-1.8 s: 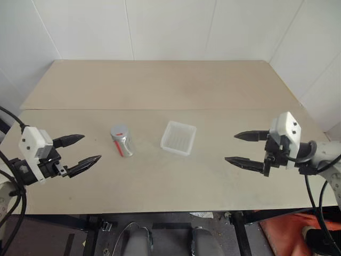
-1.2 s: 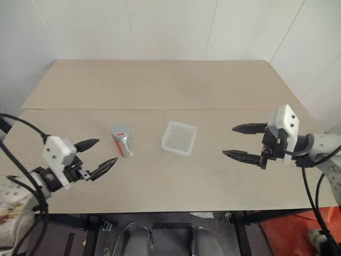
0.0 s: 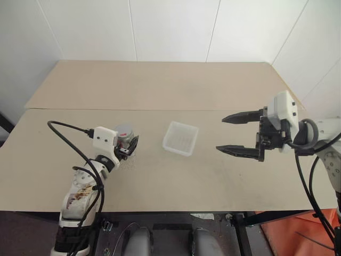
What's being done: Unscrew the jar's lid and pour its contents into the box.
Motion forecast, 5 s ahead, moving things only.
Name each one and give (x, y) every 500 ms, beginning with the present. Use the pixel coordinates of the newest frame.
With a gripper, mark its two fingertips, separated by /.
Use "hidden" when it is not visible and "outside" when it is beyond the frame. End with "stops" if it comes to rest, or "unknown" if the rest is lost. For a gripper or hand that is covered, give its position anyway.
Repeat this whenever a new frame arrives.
silver jar with red stripe: (126, 141) (138, 131) (149, 120) (153, 120) (152, 121) (154, 126) (153, 125) (152, 125) (142, 126) (144, 126) (150, 124)
grey lid with red mark: (123, 131) (135, 117) (146, 103) (150, 101) (149, 102) (151, 108) (150, 108) (149, 108) (139, 110) (140, 109) (146, 106)
left gripper: (118, 130)/(139, 135) (135, 117)/(148, 127) (152, 105)/(158, 119) (157, 104)/(161, 119) (156, 106)/(160, 121) (158, 111)/(161, 127) (157, 111)/(161, 127) (156, 110)/(160, 126) (147, 112)/(151, 127) (148, 112)/(152, 127) (153, 109)/(158, 125)
right gripper: (222, 121)/(216, 147) (192, 102)/(182, 127) (163, 84)/(148, 106) (150, 87)/(139, 106) (143, 96)/(137, 109) (143, 97)/(139, 115) (143, 94)/(134, 114) (144, 91)/(129, 113) (165, 88)/(152, 108) (165, 82)/(153, 104) (146, 85)/(133, 108)

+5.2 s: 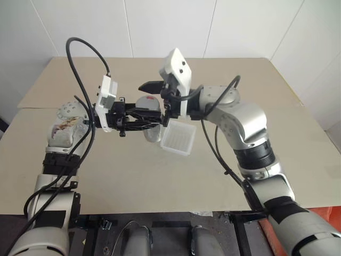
silver jar with red stripe: (151, 123) (147, 122) (145, 123) (147, 124) (148, 124) (148, 124) (146, 131) (151, 118) (163, 113) (176, 108) (184, 103)
grey lid with red mark: (148, 105) (144, 105) (141, 106) (143, 107) (145, 107) (145, 107) (169, 78) (225, 145) (227, 146) (229, 147) (231, 147)
left gripper: (155, 108)/(159, 124) (151, 108)/(155, 123) (149, 109)/(153, 125) (151, 110)/(155, 125) (152, 110)/(157, 125) (152, 110)/(157, 125) (151, 119)/(155, 135) (154, 106)/(160, 120) (168, 107)/(173, 117) (182, 107)/(185, 114) (191, 106)/(194, 111)
right gripper: (138, 89)/(125, 111) (148, 90)/(138, 115) (168, 86)/(157, 108) (160, 88)/(150, 114) (144, 92)/(133, 116) (141, 96)/(132, 114) (164, 69)/(156, 81) (229, 131)/(214, 140) (226, 126)/(212, 138) (224, 121)/(211, 135) (222, 117)/(209, 134)

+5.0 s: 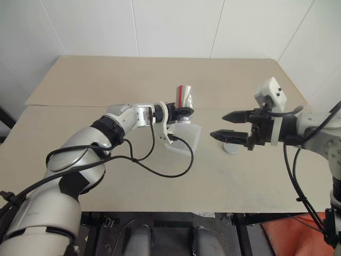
silver jar with red stripe: (184, 103) (165, 84) (146, 65) (172, 81) (182, 109) (170, 103) (152, 81) (136, 95) (151, 89) (159, 92) (161, 96)
left gripper: (191, 106)/(194, 111) (174, 85)/(171, 86) (157, 64)/(149, 61) (178, 82)/(184, 81) (189, 111)/(193, 115) (171, 100)/(180, 106) (145, 72)/(162, 80) (130, 85)/(147, 93) (156, 84)/(159, 80) (164, 87)/(167, 84) (156, 88)/(171, 95)
right gripper: (222, 117)/(209, 134) (221, 116)/(208, 133) (219, 116)/(206, 131) (218, 112)/(205, 126) (219, 107)/(205, 121) (217, 108)/(204, 123) (217, 110)/(203, 124) (216, 111)/(203, 125) (216, 111)/(203, 124) (218, 109)/(205, 123) (219, 108)/(205, 122)

